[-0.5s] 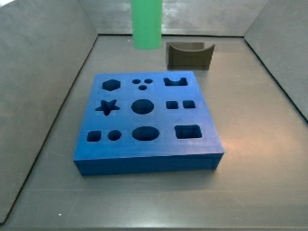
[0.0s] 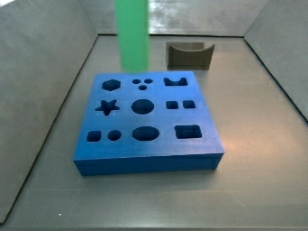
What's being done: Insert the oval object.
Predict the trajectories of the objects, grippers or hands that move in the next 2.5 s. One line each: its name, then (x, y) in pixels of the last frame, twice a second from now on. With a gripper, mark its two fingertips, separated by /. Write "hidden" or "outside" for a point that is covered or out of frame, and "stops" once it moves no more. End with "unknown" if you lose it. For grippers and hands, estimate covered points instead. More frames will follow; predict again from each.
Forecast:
green oval peg: (132, 22) (138, 65) (146, 86) (145, 91) (141, 100) (141, 109)
robot gripper: outside (117, 71)/(162, 71) (124, 76)/(168, 76) (124, 81)/(166, 83) (121, 90)/(161, 92) (122, 97)/(160, 100)

